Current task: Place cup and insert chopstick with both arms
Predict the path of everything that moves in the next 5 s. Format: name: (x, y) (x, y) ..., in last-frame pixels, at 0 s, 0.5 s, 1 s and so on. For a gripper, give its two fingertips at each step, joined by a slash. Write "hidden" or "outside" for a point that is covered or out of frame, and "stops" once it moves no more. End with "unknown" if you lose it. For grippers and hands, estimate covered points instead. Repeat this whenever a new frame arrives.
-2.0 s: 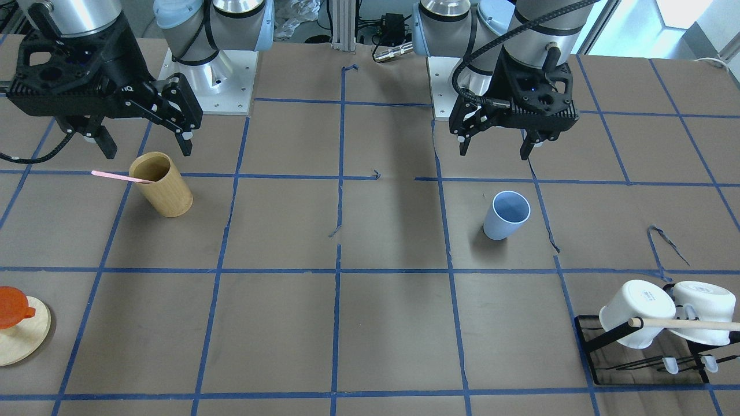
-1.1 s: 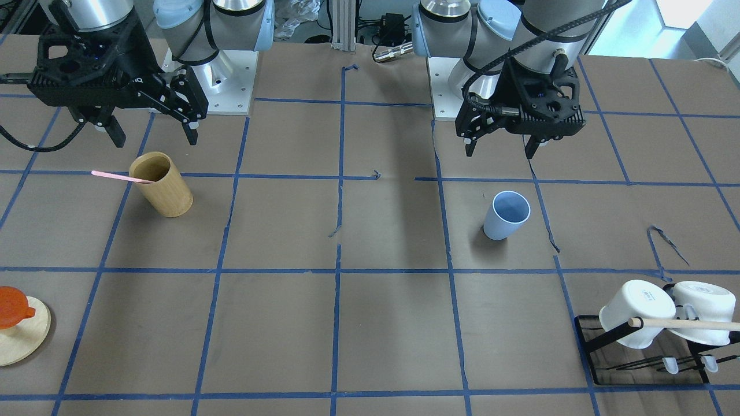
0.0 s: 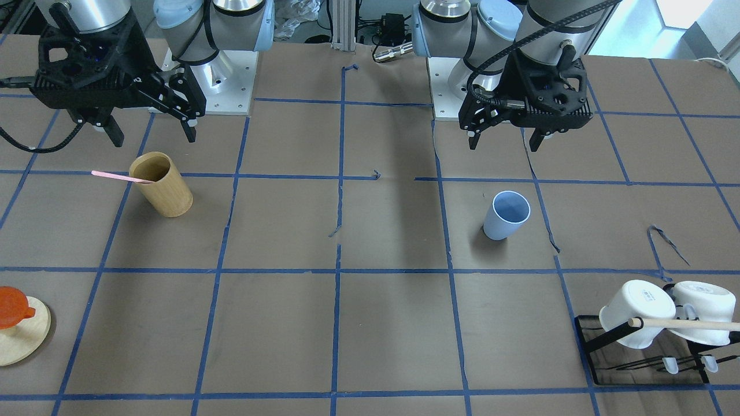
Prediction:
light blue cup: (506, 215) (506, 215) (506, 215) (506, 215) (506, 215) (507, 218) (504, 221) (446, 223) (399, 226) (372, 233) (345, 239)
robot's left gripper: (529, 146)/(474, 144) (523, 145)/(471, 144) (518, 174)/(475, 172) (514, 189)/(473, 186) (506, 202)/(471, 199) (496, 207)/(476, 206) (492, 212)/(490, 212) (439, 216)/(437, 217) (350, 205)/(348, 205) (326, 222)/(324, 222) (328, 231)/(316, 233)
robot's right gripper: (191, 139)/(125, 143) (187, 142)/(122, 145) (168, 160)/(107, 159) (130, 161)/(67, 159) (109, 175)/(58, 167) (116, 185)/(77, 168) (123, 184)/(85, 167) (126, 182)/(93, 166) (125, 179)/(103, 170) (115, 179)/(104, 174) (109, 179)/(99, 175)

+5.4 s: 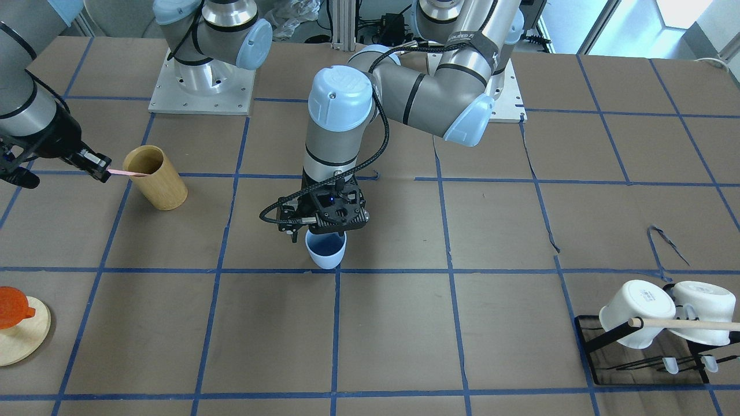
pink chopstick: (121, 172) (119, 160) (116, 148) (171, 166) (247, 196) (310, 219) (315, 216) (323, 217) (325, 219) (325, 235) (325, 252)
robot's left gripper: (340, 231)/(300, 236) (416, 219)/(366, 224) (498, 144)/(444, 144) (513, 125)/(458, 124) (524, 130)/(467, 130) (528, 130)/(471, 130) stops
robot's right gripper: (106, 178)/(102, 176) (98, 175)/(94, 173) (80, 152)/(76, 150) (113, 128)/(107, 126) (242, 183)/(236, 182) (302, 205)/(296, 204) (311, 204)/(306, 203) (317, 207)/(312, 206) (321, 211)/(316, 210) (321, 211)/(314, 211) (327, 219)/(296, 216)

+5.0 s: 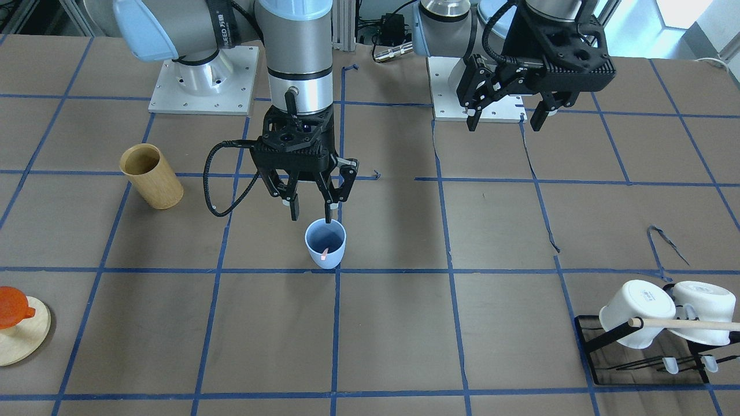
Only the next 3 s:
robot's right gripper: (326, 219)/(299, 217) (306, 192)/(246, 186) (242, 159)/(177, 157) (212, 148)/(147, 156) (211, 144)/(145, 151) (200, 128)/(134, 129) (200, 127)/(134, 126)

